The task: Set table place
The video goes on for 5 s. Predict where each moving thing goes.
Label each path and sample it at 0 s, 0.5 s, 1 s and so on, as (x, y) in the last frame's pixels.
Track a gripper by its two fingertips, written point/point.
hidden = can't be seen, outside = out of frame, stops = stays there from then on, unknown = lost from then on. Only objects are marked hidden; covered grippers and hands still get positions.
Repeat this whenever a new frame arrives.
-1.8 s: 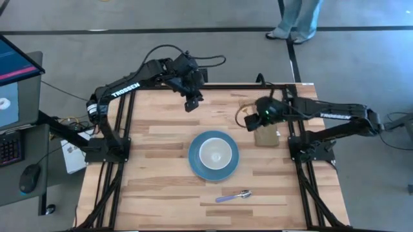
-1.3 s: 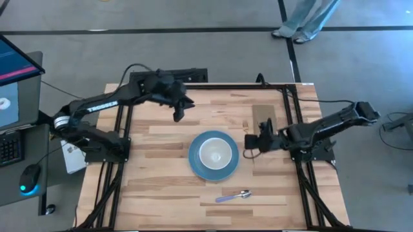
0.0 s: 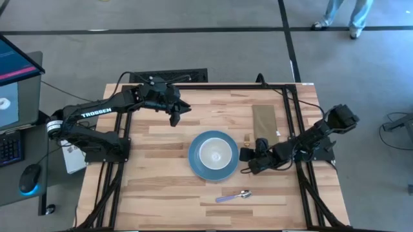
robot's left gripper: (191, 106)/(191, 109) (190, 107)/(191, 110) (190, 107)/(190, 110) (190, 109)/(191, 112) (194, 123)/(193, 127) (200, 139)/(200, 142) (205, 160)/(205, 163) (212, 178)/(211, 182) (206, 182)/(205, 186) (211, 185)/(210, 189) (221, 194)/(221, 198)
robot's right gripper: (245, 155)/(247, 155) (243, 153)/(249, 155) (245, 149)/(251, 150) (245, 144)/(249, 143) (245, 143)/(248, 142) (250, 164)/(252, 161) (260, 185)/(263, 182) (252, 195)/(255, 192) (246, 194)/(248, 192) (248, 193)/(252, 191) (253, 191)/(257, 188)

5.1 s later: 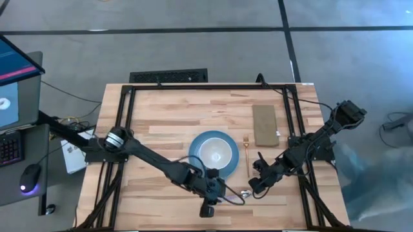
spoon with lavender handle: (235, 196) (235, 196) (235, 196) (235, 196) (234, 196) (232, 197) (230, 198) (228, 199) (225, 201) (222, 201) (217, 198)
robot's left gripper: (222, 197)/(222, 201) (226, 197)/(226, 201) (224, 197)/(224, 201) (226, 199)/(226, 203) (225, 199)/(225, 202) (224, 199)/(225, 202) (224, 199)/(225, 202) (223, 199)/(224, 202) (221, 196)/(223, 206) (221, 192)/(223, 202) (216, 191)/(218, 200)
robot's right gripper: (253, 191)/(257, 188) (252, 191)/(256, 189) (253, 191)/(256, 189) (252, 190)/(256, 188) (247, 194)/(251, 192) (244, 197)/(246, 196) (242, 198)/(243, 198) (237, 198)/(237, 198) (237, 199)/(238, 199) (236, 200)/(237, 200) (230, 198)/(230, 198)

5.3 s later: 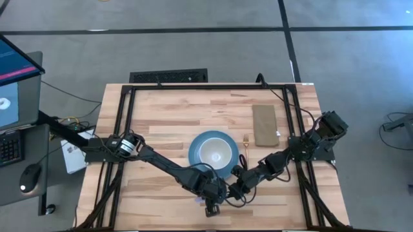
spoon with lavender handle: (214, 197) (215, 196) (216, 196) (216, 194) (208, 184) (198, 160) (200, 156) (201, 154) (204, 153) stops
robot's left gripper: (217, 195)/(218, 197) (217, 195)/(217, 196) (218, 193)/(218, 193) (217, 193)/(217, 193) (209, 187)/(209, 187) (197, 158)/(197, 158) (194, 158)/(194, 158) (195, 160)/(195, 161) (196, 159)/(197, 160) (197, 154)/(198, 155) (195, 152)/(196, 154)
robot's right gripper: (230, 198)/(230, 198) (230, 198)/(230, 198) (231, 199)/(231, 199) (229, 202)/(231, 199) (231, 199)/(233, 195) (236, 189)/(239, 184) stops

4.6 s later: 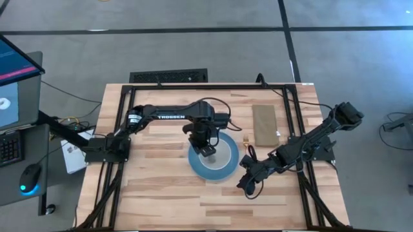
robot's left gripper: (196, 153)/(197, 155) (195, 152)/(196, 153) (194, 149)/(196, 151) (193, 148)/(197, 155) (193, 145)/(197, 152) (191, 128)/(196, 136) (162, 80)/(171, 89) (141, 82)/(150, 90) (139, 98)/(146, 103) (141, 102)/(147, 108) (146, 108)/(152, 113)
robot's right gripper: (237, 187)/(240, 182) (237, 187)/(240, 182) (238, 186)/(241, 181) (238, 186)/(241, 181) (239, 186)/(242, 180) (239, 182)/(242, 176) (248, 121)/(252, 115) (271, 94)/(276, 89) (262, 103)/(266, 99) (268, 107)/(272, 104) (267, 111)/(270, 107)

